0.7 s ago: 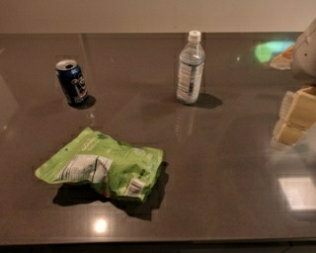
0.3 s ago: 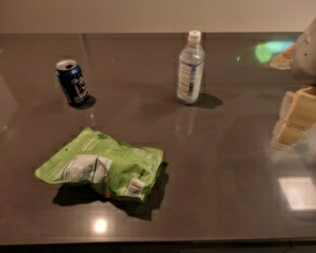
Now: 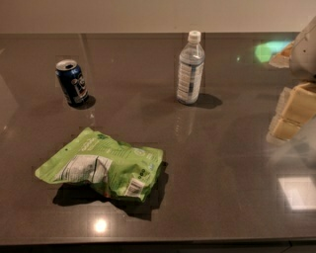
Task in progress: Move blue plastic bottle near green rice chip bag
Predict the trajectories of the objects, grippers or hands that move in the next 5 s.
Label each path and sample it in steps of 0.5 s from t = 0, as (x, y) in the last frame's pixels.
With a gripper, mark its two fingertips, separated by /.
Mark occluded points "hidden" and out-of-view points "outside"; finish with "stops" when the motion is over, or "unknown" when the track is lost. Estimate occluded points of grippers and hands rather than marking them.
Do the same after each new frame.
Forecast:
robot gripper: (274, 140)/(270, 64) (249, 124)/(256, 57) (226, 108)/(240, 50) (208, 97)/(225, 44) (199, 92)/(219, 41) (191, 86)/(210, 42) (188, 80)/(204, 45) (186, 74)/(198, 49) (185, 68)/(192, 53) (182, 70)/(190, 54) (183, 76)/(191, 58)

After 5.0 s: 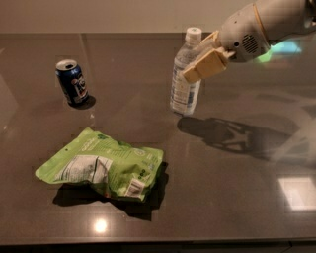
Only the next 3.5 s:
clear plastic water bottle: (187, 74) (189, 92) (192, 109) (187, 117) (181, 121) (180, 125) stops
robot gripper: (183, 76)/(191, 58) (187, 94)/(194, 74) (191, 112)/(197, 91) (185, 121)/(193, 99) (179, 125)/(187, 103) (177, 129)/(184, 107) (176, 133)/(184, 109) (176, 135)/(184, 109)

